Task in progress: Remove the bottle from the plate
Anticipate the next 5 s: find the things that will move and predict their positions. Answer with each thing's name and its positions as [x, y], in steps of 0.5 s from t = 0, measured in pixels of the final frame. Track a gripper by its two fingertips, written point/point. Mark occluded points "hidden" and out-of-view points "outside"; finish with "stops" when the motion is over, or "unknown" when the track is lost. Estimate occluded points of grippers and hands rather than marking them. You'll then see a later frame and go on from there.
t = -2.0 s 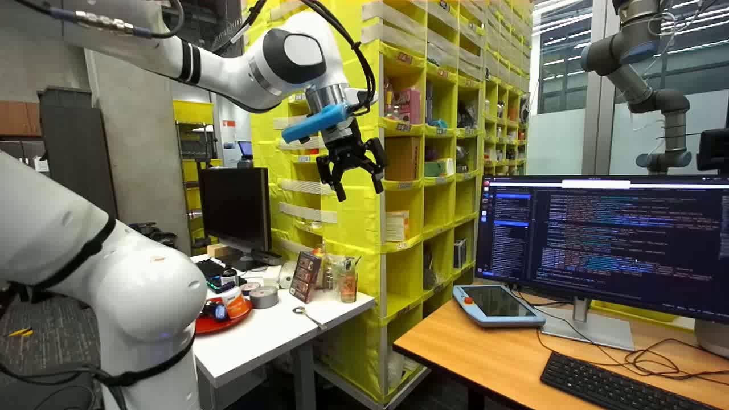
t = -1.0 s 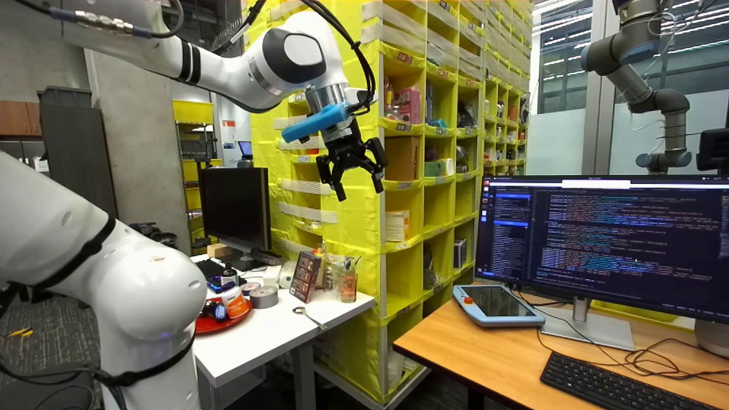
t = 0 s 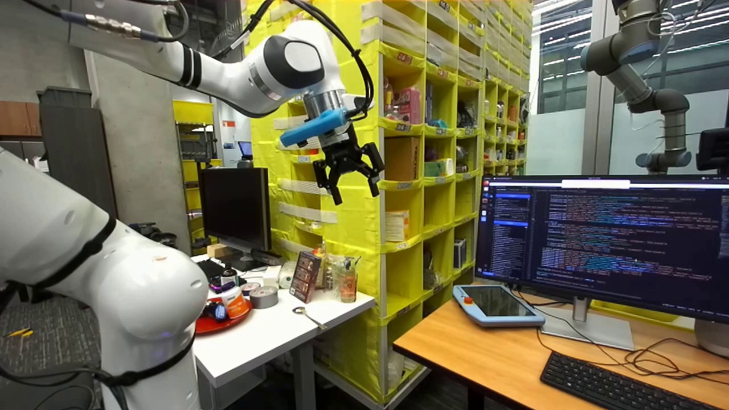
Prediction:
gripper: [375, 197]/[341, 205] [338, 232]/[309, 245] [319, 264]/[291, 283] [312, 259]/[289, 281] [287, 265]/[268, 287] [270, 260]/[251, 281] [270, 260]/[250, 281] [259, 268]/[238, 287] [241, 276]/[219, 293] [239, 280]/[229, 288] [240, 280]/[235, 284]

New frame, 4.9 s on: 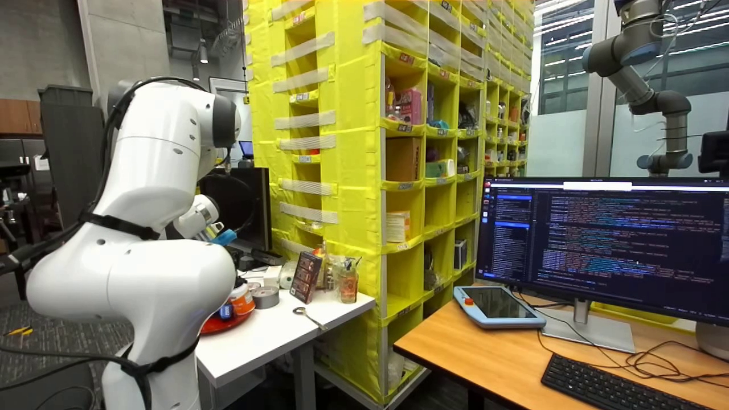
white pill bottle with orange label: [240, 300] [238, 302] [238, 302] [238, 302] [238, 302] [238, 302] [238, 302] [238, 302] [237, 301] [237, 283] [246, 270]
gripper: [239, 281]/[236, 283] [235, 273]/[221, 284] [239, 263]/[218, 279] [251, 266]/[230, 282] [240, 271]/[218, 287] [236, 272]/[213, 288] [246, 279]/[224, 295] [245, 290]/[227, 301] [245, 289]/[228, 300] [241, 271]/[226, 282] [250, 260]/[235, 267]

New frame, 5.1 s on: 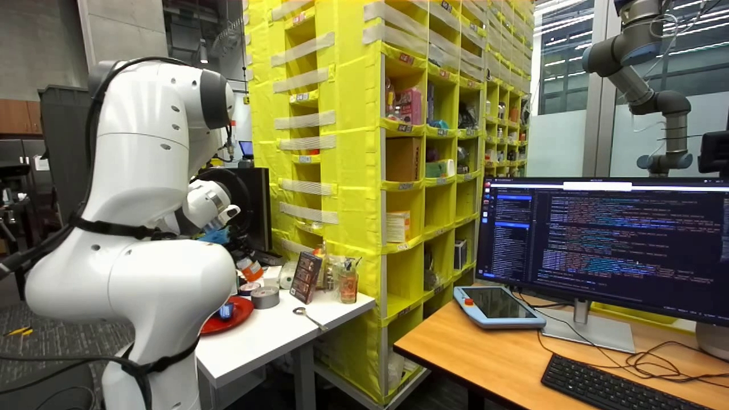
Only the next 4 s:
white pill bottle with orange label: [249, 268] [264, 278] [265, 294] [263, 295] [260, 297] [258, 300] [262, 305] stops
gripper: [255, 260]/[241, 265] [270, 272]/[258, 275] [272, 288]/[258, 291] [259, 290]/[243, 293] [259, 292]/[243, 296] [267, 293]/[251, 296] [269, 295]/[251, 298] [268, 286]/[246, 291] [264, 262]/[244, 269]

